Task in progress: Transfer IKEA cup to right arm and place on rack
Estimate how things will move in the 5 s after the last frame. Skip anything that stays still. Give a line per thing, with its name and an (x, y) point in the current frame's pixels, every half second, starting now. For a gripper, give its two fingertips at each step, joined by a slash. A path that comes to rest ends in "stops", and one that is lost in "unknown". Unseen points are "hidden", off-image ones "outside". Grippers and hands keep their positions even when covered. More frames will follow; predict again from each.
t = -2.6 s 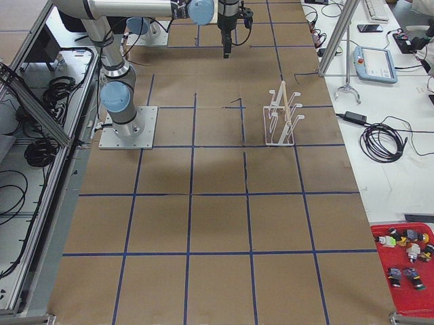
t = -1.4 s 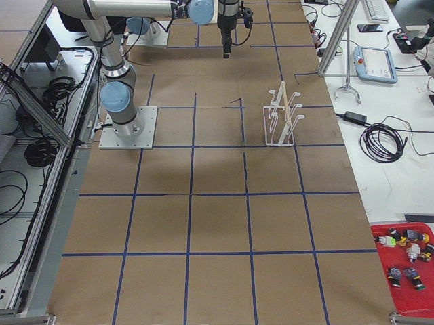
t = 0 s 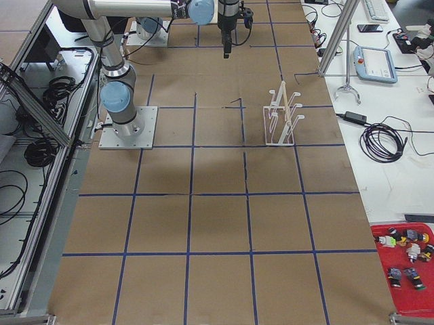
robot's left gripper: outside outside (226, 1)/(225, 8) (226, 7)/(225, 14) (226, 9)/(226, 17) (227, 10)/(226, 15) (225, 10)/(225, 10) outside outside outside outside
robot's right gripper: (224, 44)/(226, 58) (224, 45)/(226, 58) (225, 45)/(226, 59) (225, 45)/(226, 59) (225, 45)/(227, 59) (225, 46)/(227, 59) (225, 46)/(227, 59) (226, 46)/(227, 60) (233, 42)/(235, 55) (255, 28)/(254, 44) (263, 18)/(256, 38)

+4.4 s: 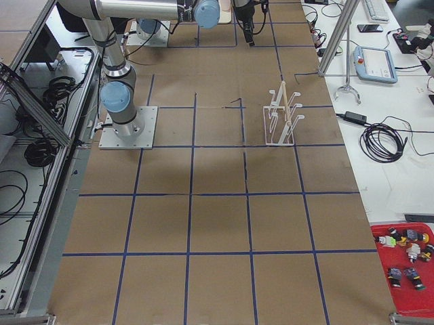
light blue cup: hidden hidden hidden (258, 5) (257, 9) (255, 13) (254, 18) stops
robot's left gripper: outside outside outside (252, 1)/(251, 1) (250, 8)/(250, 8) (249, 12)/(248, 12) (248, 13)/(247, 13) stops
robot's right gripper: (252, 30)/(252, 45) (264, 19)/(257, 38) (256, 18)/(246, 37) (254, 23)/(245, 39) (254, 27)/(246, 43) (255, 21)/(246, 36) (260, 14)/(251, 29) (260, 12)/(253, 29) stops

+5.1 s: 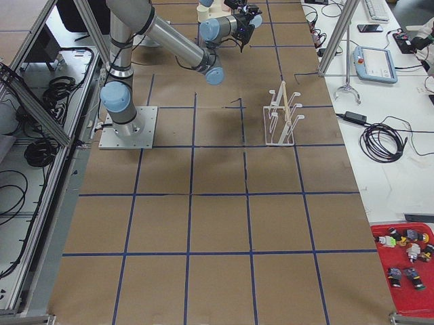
light blue cup: (254, 19) (253, 19) (253, 19) (257, 22) (267, 29) (276, 35) (285, 44) (293, 60) (301, 75) (304, 85) (300, 87)
robot's left gripper: (246, 15)/(246, 15) (246, 14)/(246, 14) (251, 14)/(246, 14) (253, 10)/(242, 9) outside outside (264, 2)/(261, 3) (259, 6)/(260, 10) outside/(242, 6) outside outside
robot's right gripper: (261, 12)/(254, 27) (260, 14)/(255, 26) (260, 13)/(255, 25) (260, 13)/(254, 25) (264, 13)/(259, 25) (284, 22)/(279, 37) (291, 37)/(293, 53) (303, 64)/(305, 77) (311, 74)/(314, 86) (309, 78)/(313, 89) (305, 79)/(308, 91)

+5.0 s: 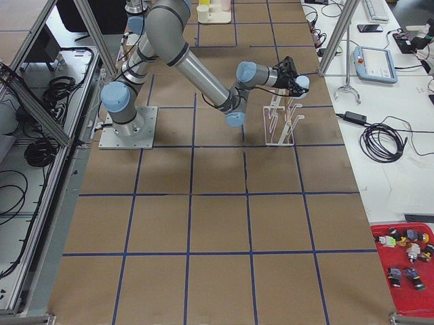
light blue cup: (300, 87) (298, 95) (296, 100) stops
robot's left gripper: outside outside outside outside outside/(203, 4) (202, 8)/(202, 15) (203, 10)/(202, 17) (202, 11)/(202, 16) (203, 11)/(203, 11) outside outside
robot's right gripper: (305, 79)/(309, 91) (303, 80)/(307, 91) (302, 77)/(306, 92) (303, 74)/(308, 90) (303, 53)/(310, 69) (292, 30)/(295, 50) (276, 20)/(273, 42) (271, 20)/(265, 40) stops

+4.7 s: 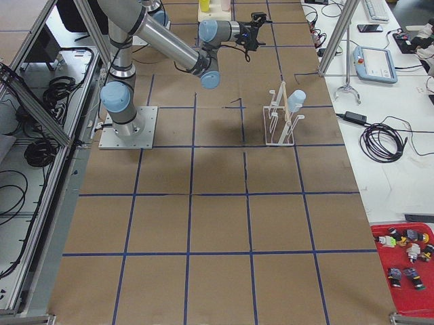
cream white cup: hidden hidden hidden hidden hidden (259, 2) (255, 9) (252, 16) stops
robot's left gripper: outside outside outside outside outside outside (247, 9)/(246, 9) (244, 19)/(243, 19) stops
robot's right gripper: (272, 23)/(266, 43) (272, 23)/(266, 42) (272, 23)/(266, 43) (272, 23)/(266, 43) (272, 24)/(266, 43) (272, 25)/(266, 44) (271, 23)/(263, 41) (266, 20)/(257, 36) (263, 24)/(253, 39) (264, 22)/(254, 38) (264, 20)/(255, 36)

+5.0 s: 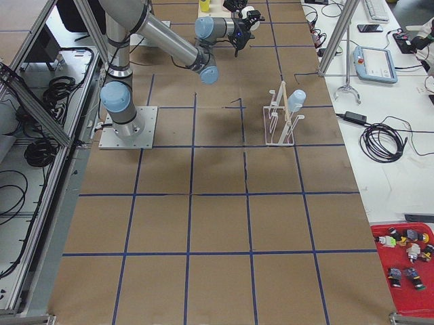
cream white cup: (250, 18) (250, 19) (250, 20) (251, 20) (251, 20) (251, 20) (251, 20) (252, 20) (252, 20) (258, 25) (269, 37)
robot's left gripper: (244, 18)/(243, 18) (244, 17)/(243, 17) (244, 17)/(243, 17) (243, 17)/(243, 17) (243, 16)/(243, 16) (243, 16)/(243, 16) (243, 16)/(243, 16) (246, 16)/(242, 16) (249, 13)/(239, 13) outside outside
robot's right gripper: (264, 20)/(255, 36) (262, 18)/(253, 34) (262, 14)/(253, 30) (262, 13)/(253, 28) (262, 12)/(252, 28) (261, 12)/(252, 27) (260, 14)/(254, 25) (260, 14)/(254, 25) (260, 14)/(254, 25) (264, 16)/(258, 27) (276, 26)/(271, 39)

